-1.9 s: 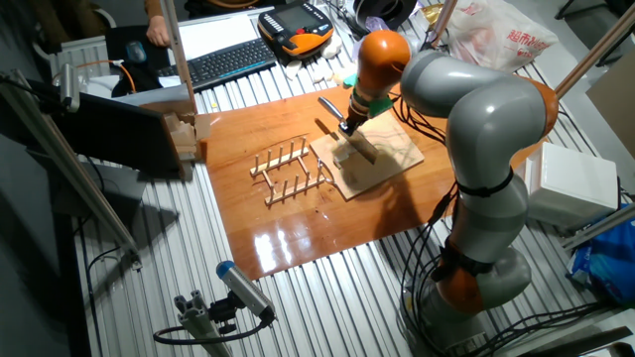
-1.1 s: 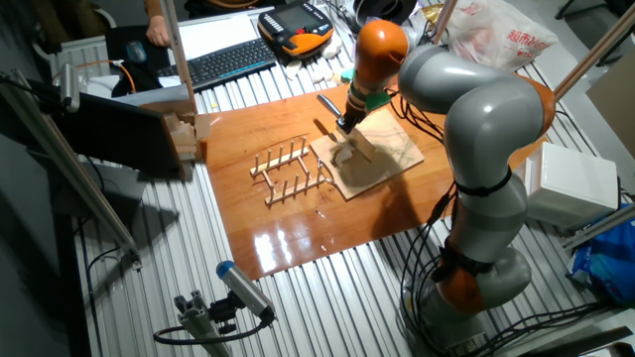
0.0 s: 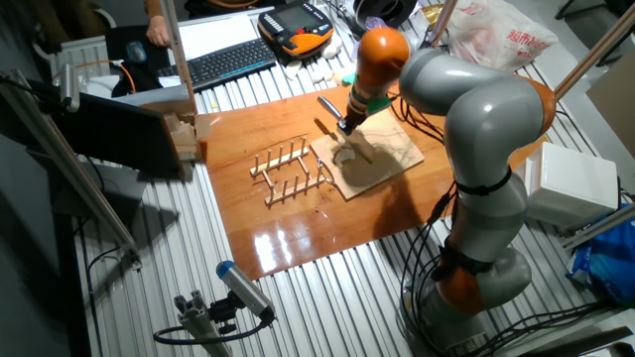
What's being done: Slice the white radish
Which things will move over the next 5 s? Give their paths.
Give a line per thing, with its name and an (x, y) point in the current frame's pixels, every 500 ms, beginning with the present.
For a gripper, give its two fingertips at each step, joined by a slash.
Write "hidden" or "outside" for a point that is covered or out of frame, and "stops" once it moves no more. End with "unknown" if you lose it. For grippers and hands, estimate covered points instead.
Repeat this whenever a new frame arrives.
steel cleaver knife: (348, 134) (345, 132) (348, 129) (350, 124) (349, 126) (350, 128) (343, 122) (334, 117) (319, 121) (306, 131) (304, 137)
gripper: (344, 134)/(345, 134) (340, 132)/(340, 132) (341, 132)/(342, 132) (346, 125)/(346, 125) (345, 128)/(345, 128) (345, 128)/(345, 128) (345, 128)/(345, 128) (331, 114)/(332, 114) (317, 119)/(317, 119) (302, 128)/(302, 128) (302, 135)/(302, 134)

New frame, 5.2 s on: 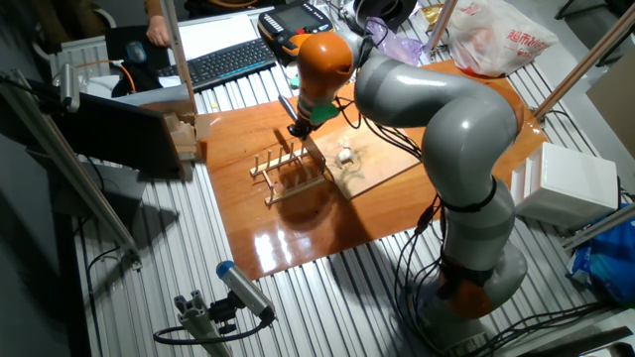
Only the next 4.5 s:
steel cleaver knife: (306, 139) (304, 147) (304, 150) stops
gripper: (302, 137)/(302, 136) (302, 144)/(302, 144) (303, 150)/(303, 150) (302, 153)/(302, 153) (302, 154)/(302, 154) (301, 155)/(302, 155) (297, 152)/(304, 150) (294, 147)/(303, 144) (298, 142)/(307, 139) (317, 124)/(317, 124)

